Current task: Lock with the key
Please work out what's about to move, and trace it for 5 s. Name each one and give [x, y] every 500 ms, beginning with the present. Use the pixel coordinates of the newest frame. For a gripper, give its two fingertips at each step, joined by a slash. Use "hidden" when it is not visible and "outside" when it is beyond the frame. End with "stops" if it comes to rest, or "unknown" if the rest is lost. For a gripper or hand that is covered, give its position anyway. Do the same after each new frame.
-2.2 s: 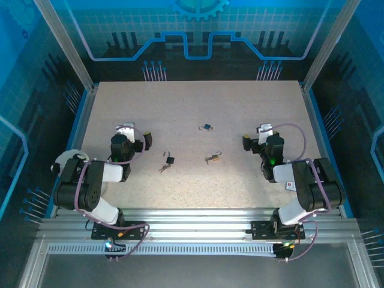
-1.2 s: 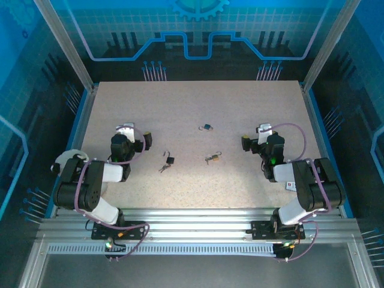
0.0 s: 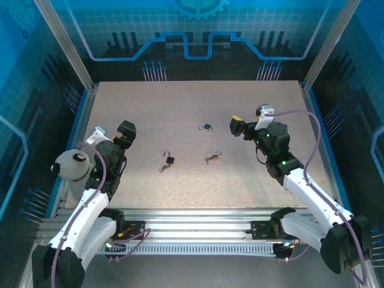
robot's left gripper: [117, 135]/[127, 122] [132, 151]/[148, 137] [141, 162]/[161, 153] [152, 159]/[173, 154] [156, 160]/[176, 158] [158, 162]/[176, 161] [162, 160]/[176, 159] [165, 160]/[177, 160] stops
robot's right gripper: [235, 117]/[256, 115] [216, 133]/[237, 127] [219, 148]/[239, 142] [219, 152]/[240, 146] stops

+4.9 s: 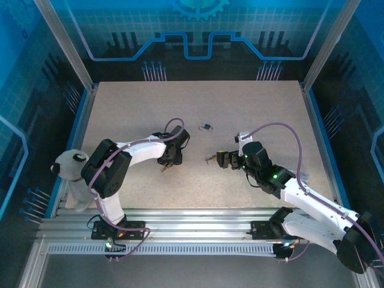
black padlock with keys: [170, 161] [170, 161] [169, 162] [173, 163] [178, 164] [187, 165] [196, 165] [201, 167] [204, 169] stops
robot's left gripper: [167, 160]/[175, 160] [168, 160]/[174, 160] [167, 161]/[172, 161] [171, 160]/[176, 161] [176, 162]/[180, 163] [185, 163]/[190, 164] [196, 167]/[200, 169] [202, 170]/[206, 173] stops
robot's right gripper: [221, 152]/[241, 147] [221, 152]/[241, 147] [220, 152]/[240, 147] [215, 157]/[234, 153] [216, 153]/[232, 153] [216, 152]/[227, 154] [213, 154]/[221, 157] [209, 159]/[215, 161] [206, 160]/[210, 162] [205, 160]/[207, 161] [205, 161]/[206, 162]

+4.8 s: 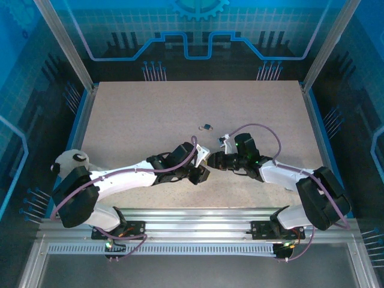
black padlock with keys: [204, 169] [204, 169] [204, 168] [204, 168] [204, 167] [207, 165] [209, 157] [209, 150] [204, 150] [199, 151] [196, 153]
robot's left gripper: [204, 171]/[208, 173] [204, 170]/[207, 173] [204, 170]/[207, 172] [204, 168]/[208, 171] [201, 165]/[210, 171] [190, 164]/[206, 174] [192, 165]/[204, 167] [198, 166]/[205, 160] [198, 163]/[203, 154] [197, 161]/[201, 151] [195, 159]/[200, 148]
robot's right gripper: [205, 162]/[206, 162] [205, 161]/[205, 161] [205, 160]/[205, 160] [205, 159]/[205, 159] [205, 158]/[205, 158] [209, 156]/[209, 156] [211, 148]/[211, 148] [214, 141]/[214, 141] [208, 141]/[208, 141] [202, 143]/[202, 143] [200, 146]/[200, 146]

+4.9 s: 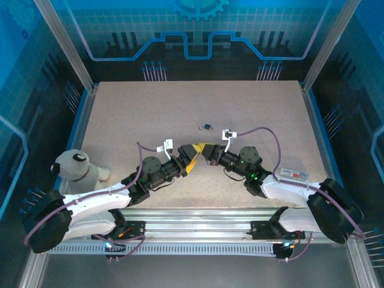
black padlock with keys: [196, 152] [195, 154] [193, 155] [192, 157] [191, 158] [190, 158] [189, 158] [188, 159] stops
robot's left gripper: [195, 159]/[200, 149] [195, 159]/[199, 148] [191, 159]/[195, 149] [190, 158]/[193, 150] [188, 158]/[190, 151] [187, 159]/[189, 153] [186, 159]/[187, 155] [184, 158]/[186, 155] [184, 159]/[184, 156] [182, 157]/[183, 156] [181, 158]/[182, 158]
robot's right gripper: [200, 145]/[200, 145] [200, 148]/[200, 148] [200, 149]/[200, 149] [198, 151]/[198, 151] [197, 151]/[197, 151] [196, 152]/[196, 152] [195, 152]/[195, 152] [194, 152]/[194, 152] [192, 153]/[192, 153] stops

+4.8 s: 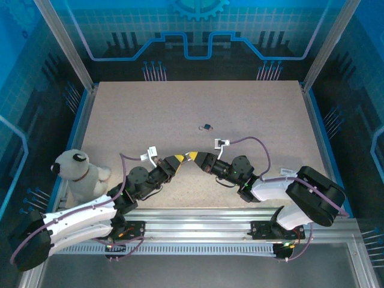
black padlock with keys: [185, 158] [188, 158] [191, 157] [193, 156] [195, 155] [196, 154] stops
robot's left gripper: [181, 158]/[182, 157] [178, 154]/[179, 153] [184, 153]/[185, 152] [189, 154]/[190, 154] [191, 154]/[192, 154] [192, 152]/[192, 152] [193, 151]/[193, 151] [193, 152]/[194, 152] [194, 153]/[195, 153] stops
robot's right gripper: [191, 154]/[191, 154] [193, 155]/[195, 155] [212, 145]/[215, 144] [206, 153]/[207, 152] [205, 156]/[206, 154] stops

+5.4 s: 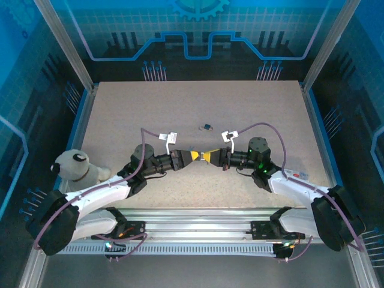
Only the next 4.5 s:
robot's left gripper: [197, 154]/[198, 154] [198, 153]/[199, 153] [199, 153]/[200, 154] [199, 159]/[202, 161] [184, 157]/[191, 161] [188, 155]/[192, 157] [189, 157]/[193, 158] stops

